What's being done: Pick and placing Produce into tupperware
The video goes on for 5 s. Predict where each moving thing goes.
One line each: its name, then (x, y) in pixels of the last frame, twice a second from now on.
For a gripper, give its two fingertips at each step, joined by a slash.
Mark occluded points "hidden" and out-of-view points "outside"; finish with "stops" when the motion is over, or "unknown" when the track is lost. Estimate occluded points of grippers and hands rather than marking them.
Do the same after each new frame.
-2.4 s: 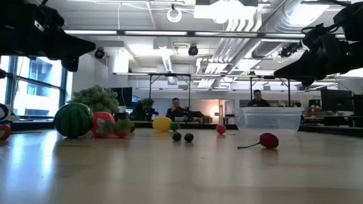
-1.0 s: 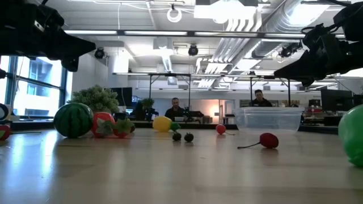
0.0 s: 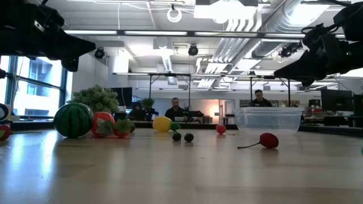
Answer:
green toy pear: (362, 151) (361, 138) (362, 138) (362, 150) (361, 144) (360, 137) (361, 140) (362, 142) (362, 145) (362, 149) (362, 149)
robot's left gripper: (96, 47)/(96, 47) (96, 47)/(96, 47) (96, 47)/(96, 47) (96, 47)/(96, 47) (97, 41)/(97, 41) (92, 9)/(92, 9) (108, 20)/(108, 20) (128, 45)/(128, 45) stops
robot's right gripper: (274, 76)/(274, 76) (274, 76)/(274, 76) (274, 76)/(274, 76) (274, 76)/(274, 76) (273, 73)/(273, 73) (279, 5)/(279, 5) (264, 21)/(264, 21) (253, 85)/(253, 85) (248, 113)/(248, 113) (241, 113)/(241, 113) (252, 89)/(252, 89)

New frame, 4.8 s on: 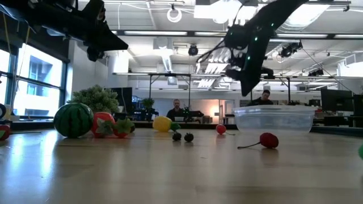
clear plastic tupperware: (275, 120) (273, 120) (272, 120) (251, 120) (221, 119) (204, 118) stops
green toy pear: (362, 151) (362, 146) (362, 142) (362, 145) (362, 150) (362, 144) (362, 147) (362, 151) stops
bright red cherry: (221, 129) (221, 129) (221, 129) (218, 129) (214, 130) (216, 130) (222, 131) (228, 132) stops
yellow toy fruit with green leaves: (165, 124) (165, 124) (165, 124) (165, 124) (164, 124) (159, 124) stops
robot's left gripper: (128, 47)/(128, 47) (127, 50)/(127, 50) (127, 50)/(127, 50) (127, 51)/(127, 51) (127, 51)/(127, 51) (125, 54)/(125, 54) stops
robot's right gripper: (243, 96)/(243, 96) (261, 101)/(261, 101) (247, 124)/(247, 124) (220, 121)/(220, 121) (190, 121)/(190, 121) (184, 125)/(184, 125) (186, 128)/(186, 128) (186, 128)/(186, 128) (197, 127)/(197, 127) (211, 124)/(211, 124) (217, 122)/(217, 122)

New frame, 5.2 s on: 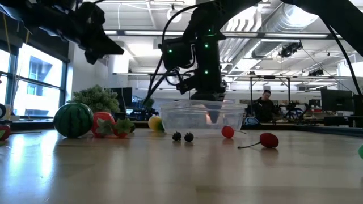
robot's left gripper: (123, 51)/(123, 51) (116, 46)/(116, 46) (115, 47)/(115, 47) (115, 47)/(115, 47) (115, 47)/(115, 47) (115, 47)/(115, 47) (115, 47)/(115, 47) (112, 44)/(112, 44) (110, 50)/(110, 50) stops
robot's right gripper: (214, 122)/(214, 122) (206, 92)/(206, 92) (235, 15)/(235, 15) outside outside outside outside outside outside outside/(344, 45) outside/(339, 43)

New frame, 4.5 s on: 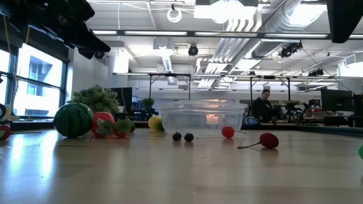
robot's right gripper: outside/(344, 45) outside/(339, 43) outside/(354, 88) outside outside outside outside outside outside outside outside

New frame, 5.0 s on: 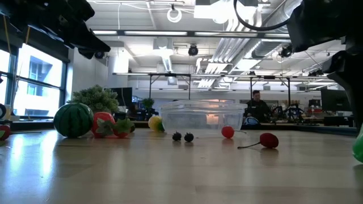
green toy pear: (362, 146) (362, 143) (361, 141) (337, 123) (279, 81) (221, 39) (195, 15) (187, 40) (191, 87) (193, 109) (193, 118)
robot's right gripper: outside outside outside outside (351, 116)/(317, 111) (215, 50)/(219, 44) (191, 20)/(199, 17) (182, 40)/(188, 44) (187, 88)/(193, 92) (188, 112)/(194, 114) (188, 118)/(194, 120)

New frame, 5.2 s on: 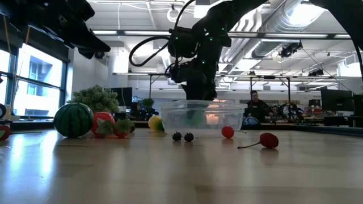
dark red cherry: (268, 141) (268, 141) (268, 141) (268, 141) (268, 141) (268, 141) (268, 141) (268, 141) (268, 140) (267, 137) (267, 133)
robot's right gripper: (188, 118)/(193, 120) (189, 117)/(195, 119) (201, 74)/(206, 79) (250, 37)/(252, 44) (294, 90)/(281, 99) (278, 137)/(263, 134) (271, 159)/(260, 148) (274, 162)/(266, 154) (271, 160)/(267, 155) (270, 158)/(268, 156) (261, 141)/(260, 139)

